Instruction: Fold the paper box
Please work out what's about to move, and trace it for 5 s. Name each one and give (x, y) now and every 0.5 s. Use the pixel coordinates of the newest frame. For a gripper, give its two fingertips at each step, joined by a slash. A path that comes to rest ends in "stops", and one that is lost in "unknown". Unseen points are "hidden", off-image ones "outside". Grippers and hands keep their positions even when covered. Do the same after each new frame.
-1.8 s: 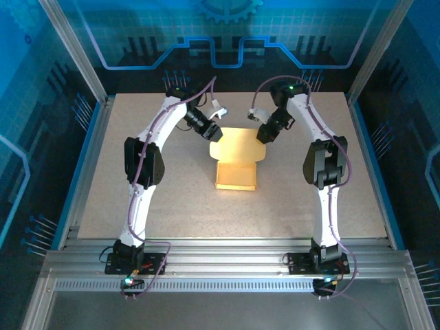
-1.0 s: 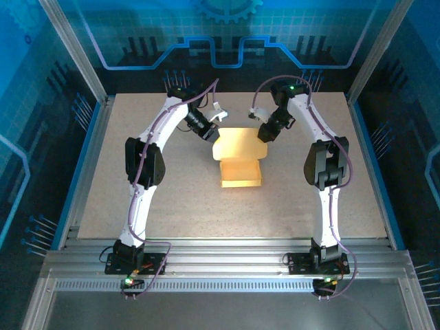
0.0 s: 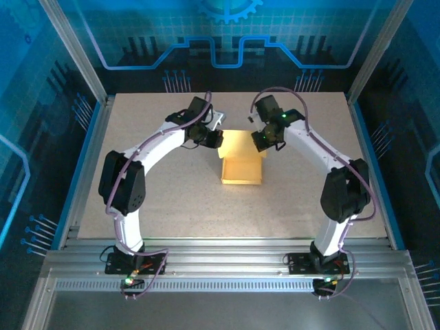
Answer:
yellow paper box: (242, 156) (244, 155) (244, 158) (244, 161) (240, 162) (237, 162) (236, 164) (235, 166) (236, 164) (238, 159) (238, 159)
robot's left gripper: (220, 143)/(220, 143) (223, 142)/(224, 142) (225, 143)/(225, 144) (225, 146)/(225, 146) (221, 150)/(222, 150) (219, 150)/(220, 150) (219, 155)/(219, 155) (218, 159)/(218, 159) (217, 163)/(218, 163) (216, 164)/(216, 164) (215, 166)/(215, 166)
robot's right gripper: (262, 142)/(262, 142) (265, 142)/(265, 142) (265, 146)/(265, 146) (265, 149)/(265, 149) (261, 153)/(261, 153) (258, 151)/(259, 151) (258, 157)/(258, 157) (258, 161)/(258, 161) (257, 164)/(257, 164) (253, 164)/(253, 164) (250, 164)/(252, 164)

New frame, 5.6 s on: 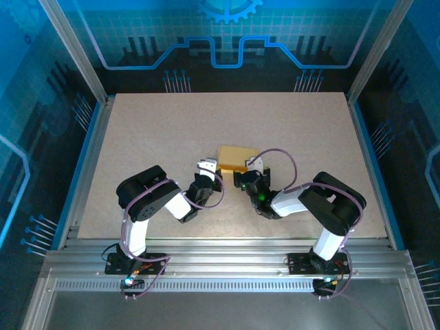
robot's left gripper: (217, 167)/(217, 167) (218, 166)/(218, 166) (218, 166)/(218, 166) (218, 166)/(218, 166) (217, 165)/(221, 167) (212, 172)/(227, 178) (202, 183)/(221, 193) (200, 162)/(219, 169) (210, 151)/(222, 148) (214, 154)/(220, 152) (216, 154)/(219, 153)
robot's right gripper: (240, 170)/(260, 168) (244, 173)/(267, 168) (265, 150)/(289, 149) (251, 143)/(268, 150) (247, 158)/(260, 165) stops

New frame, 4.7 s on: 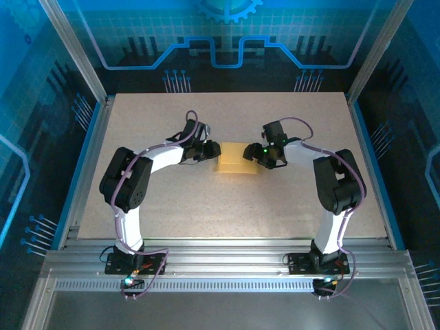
yellow paper box: (238, 158) (239, 157) (239, 157) (239, 157) (238, 157) (236, 155) (235, 155) (237, 154) (243, 149) (250, 147) (247, 156)
robot's left gripper: (214, 154)/(219, 152) (214, 155)/(219, 153) (212, 155)/(219, 152) (214, 156)/(219, 154) (214, 155)/(218, 154) (212, 154)/(216, 153) (211, 154)/(215, 152) (201, 159)/(216, 154) (196, 138)/(213, 148) (205, 141)/(214, 164) (219, 150)/(224, 167)
robot's right gripper: (246, 157)/(258, 162) (246, 156)/(258, 162) (248, 156)/(258, 161) (248, 156)/(258, 161) (247, 156)/(258, 161) (245, 152)/(258, 159) (243, 152)/(251, 159) (246, 152)/(251, 158) (255, 147)/(259, 153) (263, 146)/(266, 152) (261, 153)/(264, 160)

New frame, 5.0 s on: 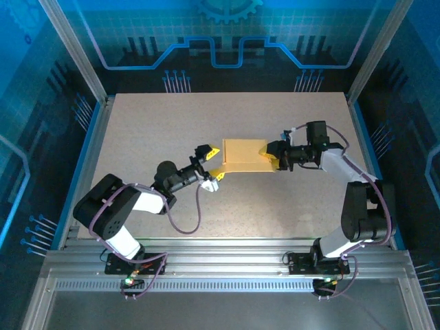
yellow paper box: (247, 156) (245, 164) (243, 162) (237, 167) (234, 170) (233, 172) (234, 174) (237, 175) (237, 176) stops
robot's left gripper: (219, 150)/(224, 167) (226, 160)/(228, 167) (226, 160)/(228, 167) (222, 165)/(226, 174) (219, 172)/(223, 181) (218, 174)/(223, 183) (218, 175)/(223, 184) (221, 179)/(226, 186) stops
robot's right gripper: (261, 153)/(264, 160) (259, 160)/(262, 167) (260, 153)/(266, 166) (273, 134)/(287, 139) (256, 166)/(269, 154) (253, 156)/(259, 148) (256, 158)/(256, 158) (258, 160)/(258, 160) (258, 161)/(258, 161) (258, 163)/(258, 163) (259, 166)/(259, 166)

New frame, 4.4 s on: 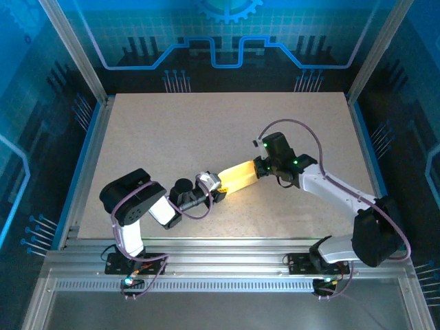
robot's left gripper: (221, 180)/(227, 187) (221, 179)/(227, 186) (212, 171)/(227, 186) (201, 169)/(220, 184) (193, 171)/(213, 183) (214, 166)/(228, 173) (221, 171)/(229, 174) (220, 171)/(224, 172) (222, 169)/(222, 169) stops
robot's right gripper: (258, 163)/(258, 163) (258, 165)/(258, 165) (261, 166)/(261, 166) (263, 166)/(263, 166) stops

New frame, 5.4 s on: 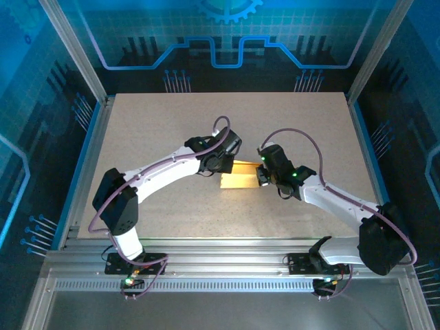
yellow paper box: (241, 175) (241, 175) (241, 175) (241, 175) (242, 177) (244, 179) (246, 179) (246, 180) (247, 180) (247, 182) (247, 185)
robot's left gripper: (221, 164)/(221, 164) (221, 165)/(222, 165) (222, 163)/(222, 163) (222, 164)/(222, 164) (224, 165)/(224, 165) (225, 165)/(225, 166) (225, 166)/(225, 166) (226, 167)/(226, 167) (223, 167)/(228, 168) (215, 169)/(230, 175) (217, 172)/(233, 180)
robot's right gripper: (264, 168)/(264, 168) (264, 168)/(264, 168) (263, 167)/(263, 167) (264, 169)/(264, 169) (264, 171)/(264, 171) (259, 176)/(274, 172) (257, 158)/(276, 160) (258, 172)/(270, 177) (260, 174)/(269, 178) (262, 173)/(271, 178) (261, 170)/(270, 175)

